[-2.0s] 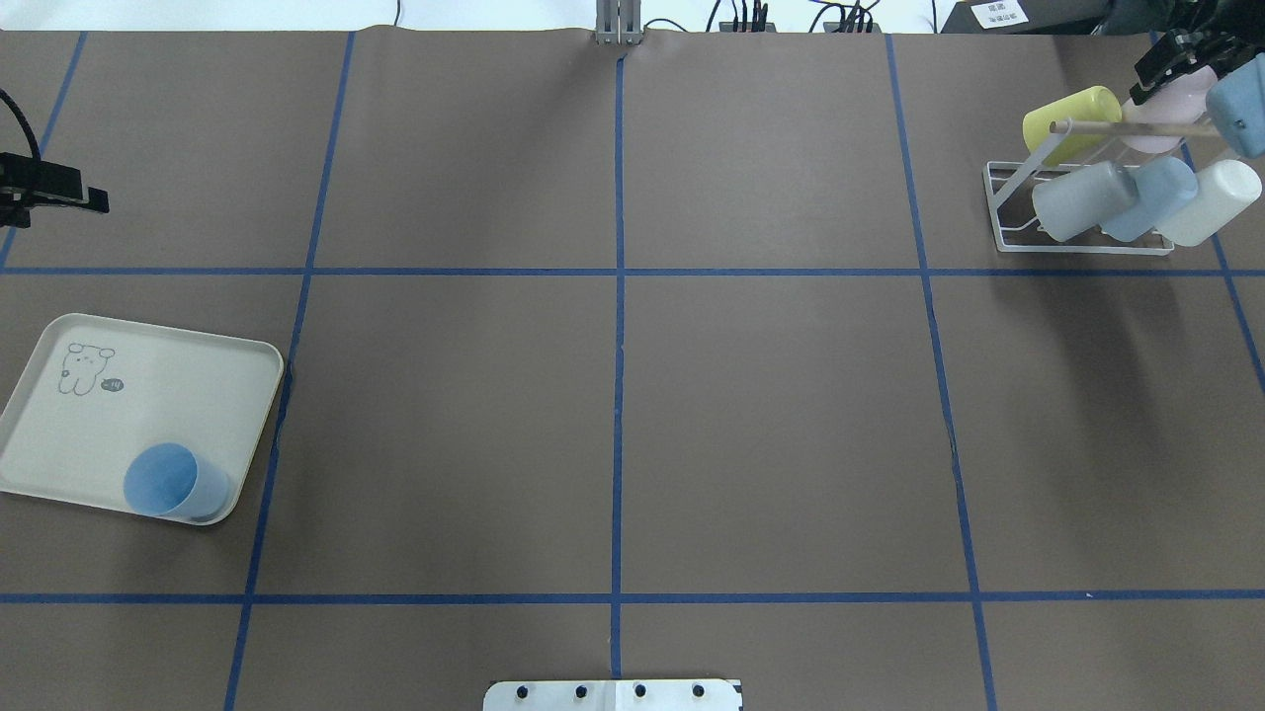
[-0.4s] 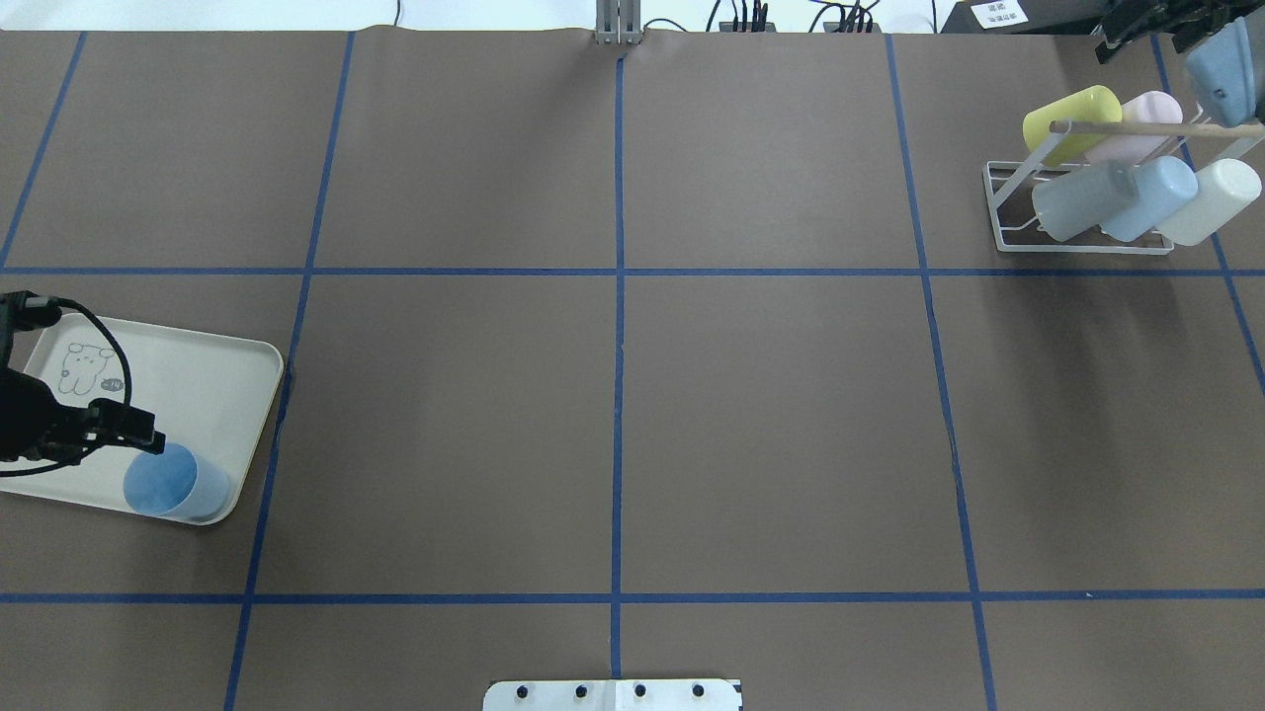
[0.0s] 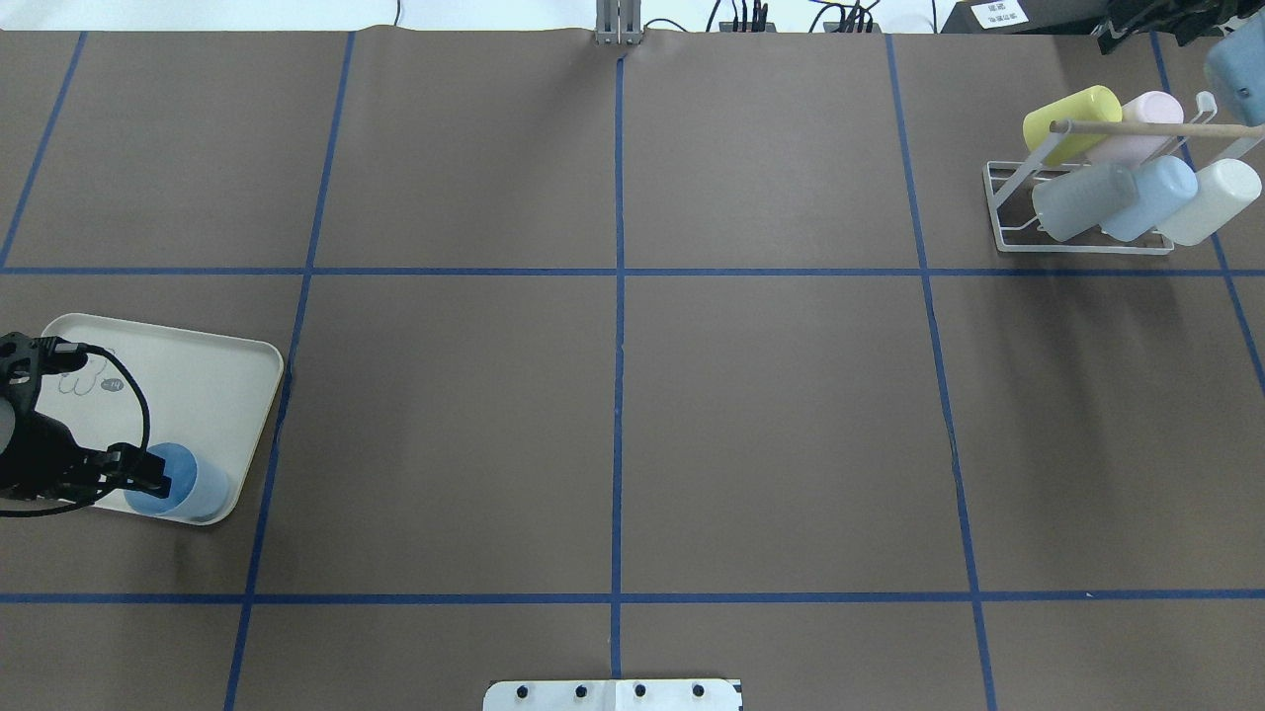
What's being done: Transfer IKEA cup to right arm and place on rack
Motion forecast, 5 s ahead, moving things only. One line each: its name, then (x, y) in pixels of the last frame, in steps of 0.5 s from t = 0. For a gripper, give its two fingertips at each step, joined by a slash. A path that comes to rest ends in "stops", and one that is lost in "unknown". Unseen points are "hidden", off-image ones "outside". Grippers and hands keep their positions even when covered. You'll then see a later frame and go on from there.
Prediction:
light blue plastic cup: (176, 482) (176, 489) (238, 437) (340, 346) (423, 276) (480, 258) (532, 252) (579, 279) (618, 318) (638, 329) (655, 337)
robot's left gripper: (93, 493)/(167, 487) (132, 499)/(142, 498) (158, 445)/(161, 444) (295, 332)/(297, 330) (398, 298)/(399, 296) (474, 298)/(474, 295) (517, 297)/(516, 293) (559, 326)/(558, 322) (594, 366)/(594, 361) (622, 383)/(622, 378) (630, 386)/(630, 381)
robot's right gripper: (1105, 48)/(1176, 39) (1141, 83)/(1215, 76) (1125, 136)/(1197, 148) (990, 187)/(1050, 215) (865, 210)/(911, 250) (744, 216)/(774, 272) (737, 228)/(741, 296) (701, 250)/(703, 317) (685, 265)/(687, 329) (675, 281)/(678, 345) (673, 284)/(674, 346)

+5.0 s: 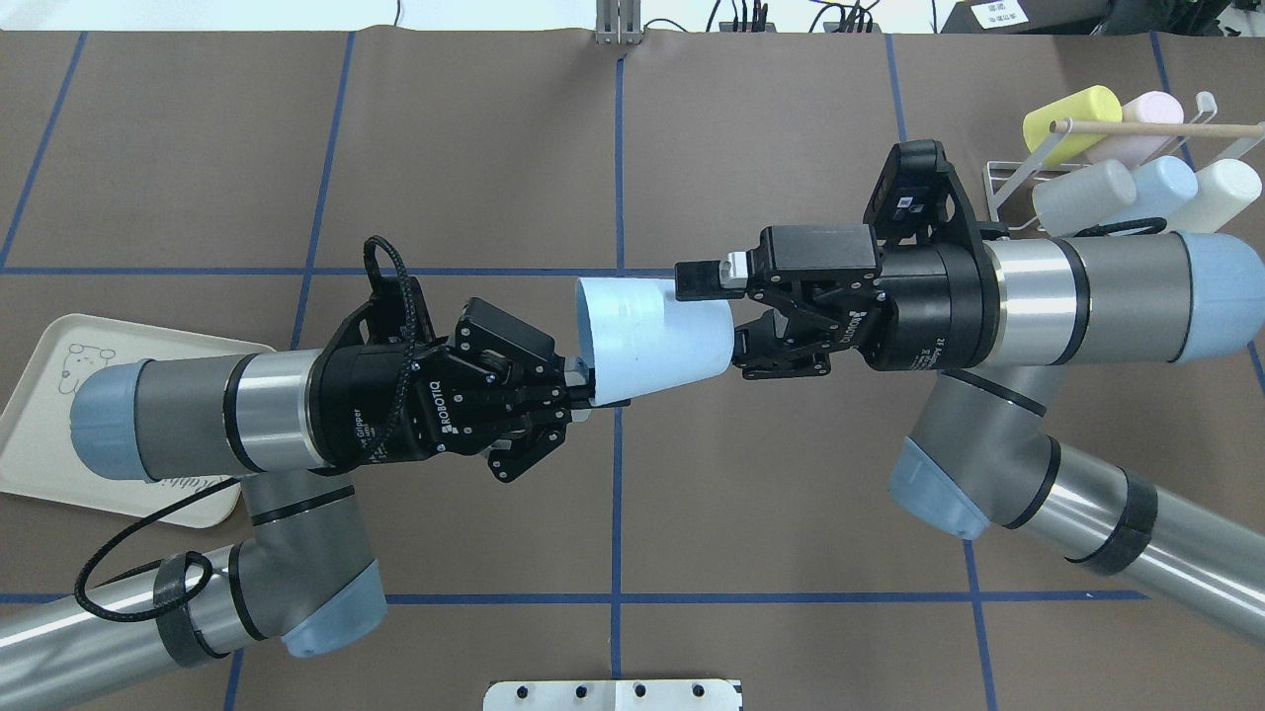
light blue plastic cup: (656, 338) (712, 279) (767, 220) (822, 160) (958, 121) (1101, 84) (1229, 53) (1229, 65) (1223, 76) (1221, 90) (1221, 106)
robot's left gripper: (632, 387)/(631, 382) (641, 389)/(640, 378) (577, 346)/(552, 251) (483, 289)/(484, 219) (302, 203)/(330, 159) (85, 111)/(142, 94) outside outside outside stops
robot's right gripper: (673, 284)/(674, 346) (672, 297)/(671, 343) (705, 254)/(697, 303) (825, 130)/(830, 171) (969, 60)/(1001, 85) (1136, 9)/(1193, 6) (1230, 24)/outside (1231, 28)/outside (1214, 45)/outside (1214, 64)/outside (1215, 82)/outside

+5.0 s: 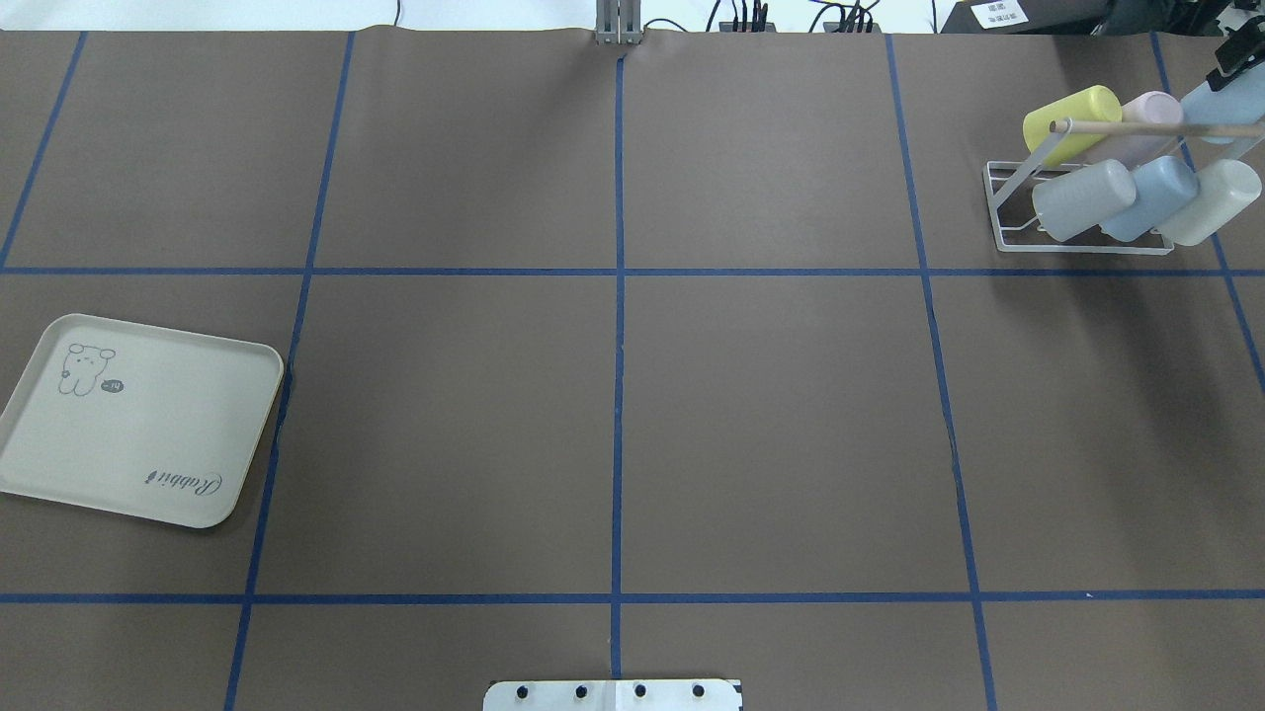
light blue plastic cup: (1221, 107) (1200, 121) (1190, 124) stops
robot's right gripper: (1214, 83)/outside (1199, 93)/outside (1221, 74)/outside outside outside outside outside outside outside outside outside

